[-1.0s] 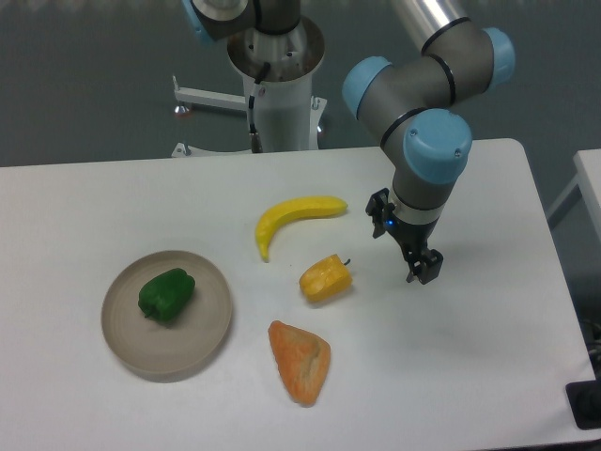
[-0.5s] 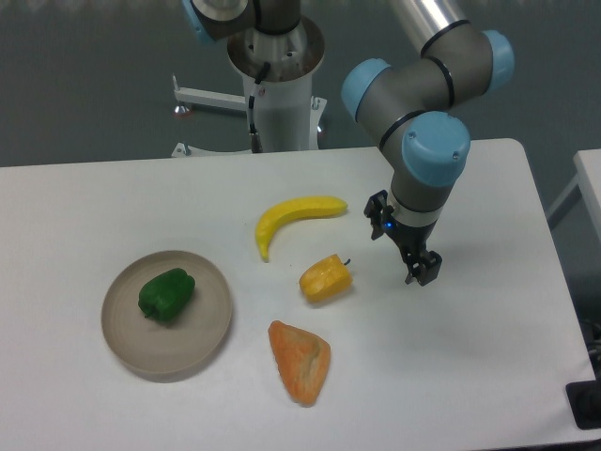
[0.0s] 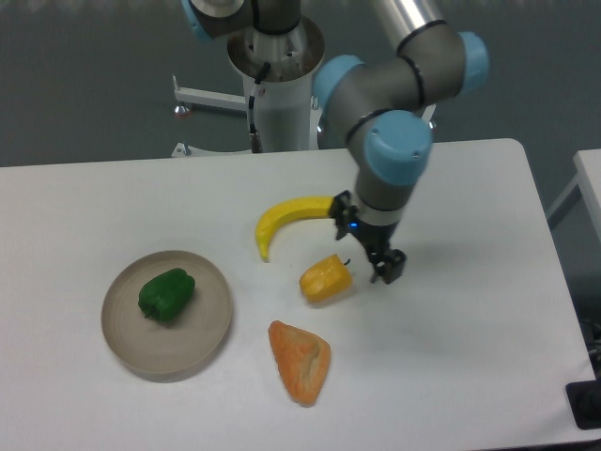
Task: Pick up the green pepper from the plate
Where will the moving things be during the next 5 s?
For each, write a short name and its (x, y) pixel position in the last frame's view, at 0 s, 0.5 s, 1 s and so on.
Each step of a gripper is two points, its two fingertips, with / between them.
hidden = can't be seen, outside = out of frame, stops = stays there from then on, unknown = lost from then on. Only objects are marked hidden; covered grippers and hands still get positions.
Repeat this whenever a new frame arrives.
green pepper: (166, 294) (166, 294) (166, 294) (166, 294) (166, 294) (167, 295) (172, 302) (270, 281) (357, 259) (401, 250) (410, 247)
gripper: (374, 272)/(341, 233) (279, 276)/(238, 244) (219, 283)/(176, 256) (200, 295)/(157, 271) (188, 294)/(146, 268) (191, 302)/(151, 278) (176, 299)/(164, 291) (278, 282)/(264, 275) (372, 255)/(359, 247) (410, 247)/(398, 239) (418, 245)/(408, 236)

